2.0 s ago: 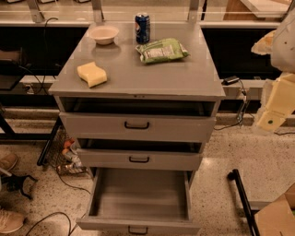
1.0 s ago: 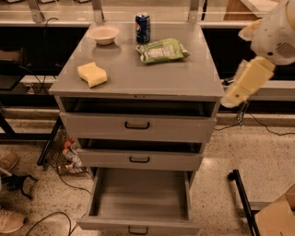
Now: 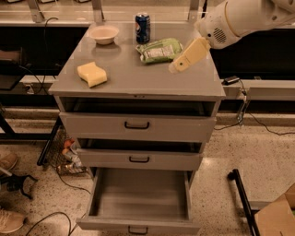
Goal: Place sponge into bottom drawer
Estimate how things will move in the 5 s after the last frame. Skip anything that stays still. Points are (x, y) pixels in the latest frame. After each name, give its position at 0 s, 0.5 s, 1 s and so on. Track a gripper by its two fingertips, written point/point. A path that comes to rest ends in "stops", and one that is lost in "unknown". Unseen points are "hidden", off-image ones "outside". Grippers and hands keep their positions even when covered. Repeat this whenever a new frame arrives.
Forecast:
yellow sponge: (92, 74) (92, 74) (92, 74) (92, 74) (92, 74) (92, 73) (92, 71) (92, 70) (97, 65) (101, 64) (99, 70)
robot gripper: (171, 71)/(173, 63) (146, 74)/(148, 67) (120, 78)/(123, 70) (102, 83)/(105, 73) (90, 85)/(94, 74) (87, 85)/(92, 72) (89, 82)/(94, 71) (92, 80)/(96, 72) (99, 76)/(103, 68) (105, 76)/(108, 67) (105, 81)/(108, 72)

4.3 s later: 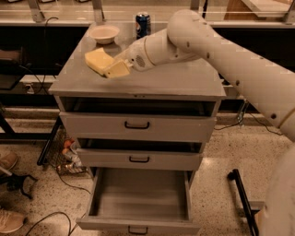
yellow sponge: (101, 63) (100, 68) (99, 73) (102, 90) (116, 128) (115, 135) (117, 146) (120, 164) (120, 176) (122, 180) (128, 183)
robot gripper: (105, 74)/(108, 65) (105, 79)/(108, 70) (105, 85)/(108, 75) (110, 102)/(112, 91) (122, 140)/(124, 129) (122, 147)/(124, 136) (123, 158)/(125, 146) (125, 176)/(127, 164) (124, 188)/(127, 177) (125, 191)/(128, 180) (130, 194)/(132, 184)

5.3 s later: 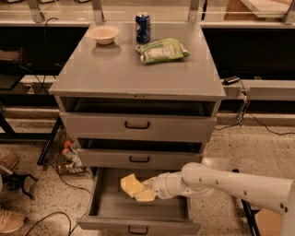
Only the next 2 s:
yellow sponge: (133, 186) (137, 191) (137, 191) (136, 188) (136, 185)

